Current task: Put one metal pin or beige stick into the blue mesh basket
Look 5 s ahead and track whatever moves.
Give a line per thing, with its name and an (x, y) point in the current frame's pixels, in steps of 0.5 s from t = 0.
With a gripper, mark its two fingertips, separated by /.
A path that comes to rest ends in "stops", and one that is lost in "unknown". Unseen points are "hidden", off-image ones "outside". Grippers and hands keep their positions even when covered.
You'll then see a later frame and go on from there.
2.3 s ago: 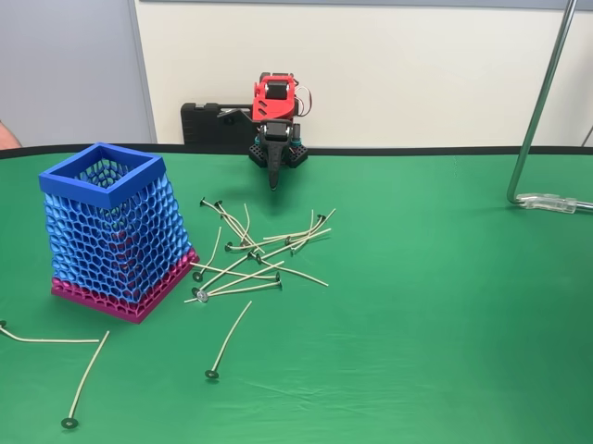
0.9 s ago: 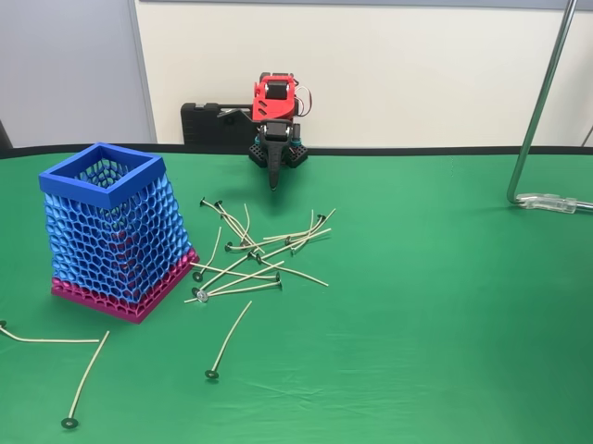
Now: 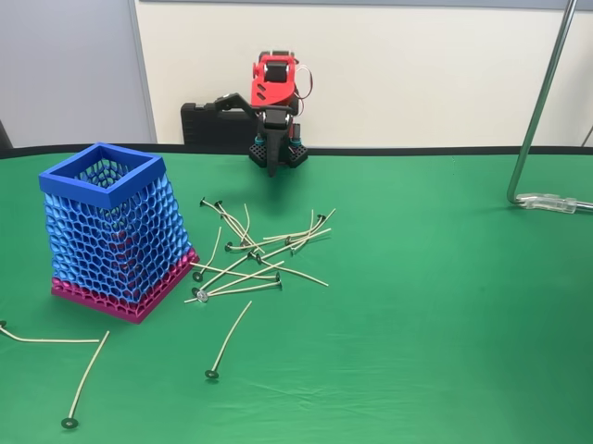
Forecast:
gripper: (272, 179)/(272, 179) (257, 178)/(257, 178) (256, 175)/(256, 175) (275, 192)/(275, 192) (287, 208)/(287, 208) (284, 213)/(284, 213) (287, 213)/(290, 213) (293, 221)/(325, 222) (287, 227)/(320, 229) (277, 234)/(309, 237) (279, 243)/(307, 245)

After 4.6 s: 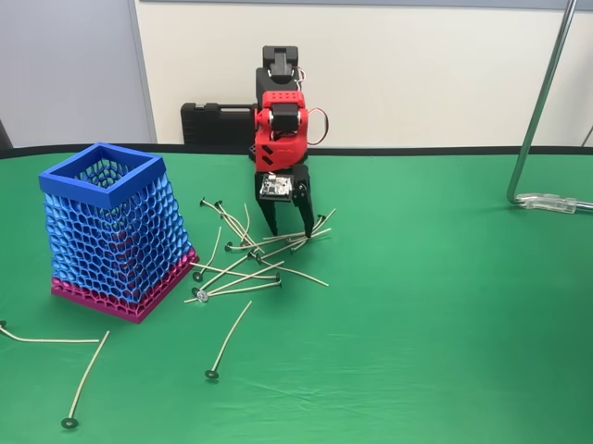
beige wick with metal base: (307, 232) (307, 232) (307, 232) (307, 232) (307, 232) (306, 232) (282, 228) (295, 219) (304, 180) (275, 126) (213, 82)
beige wick with metal base: (296, 232) (296, 232) (296, 232) (296, 232) (296, 232) (296, 232) (290, 230) (298, 229) (324, 254) stops
gripper: (277, 236)/(307, 239) (279, 244)/(307, 246) (283, 249)/(309, 251) (283, 252)/(304, 254) (283, 252)/(299, 253) (284, 252)/(299, 253) (288, 251)/(290, 251) (304, 240)/(306, 240) (315, 184)/(317, 183) (269, 96)/(272, 94) (191, 41)/(192, 39)

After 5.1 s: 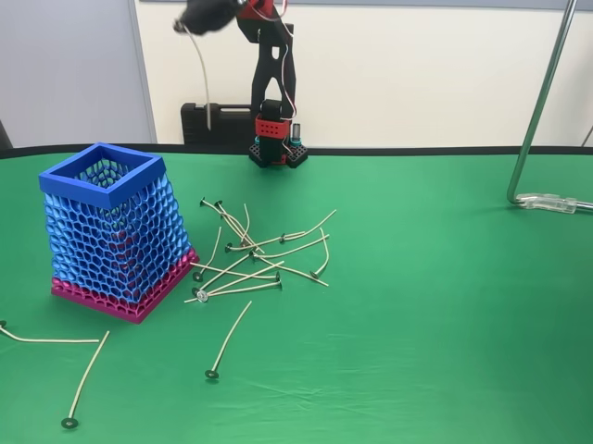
beige wick with metal base: (201, 73) (144, 42) (81, 63) (83, 82) (89, 84) (89, 78) (100, 80) (156, 99) (271, 120) (303, 118) (302, 158)
gripper: (176, 23)/(177, 21) outside outside (57, 39)/(59, 36) (54, 27)/(68, 8) (56, 22)/(62, 13) (60, 32)/(82, 5) (123, 61)/(140, 38) (242, 95)/(242, 93) (275, 104)/(276, 103) (273, 155)/(274, 154)

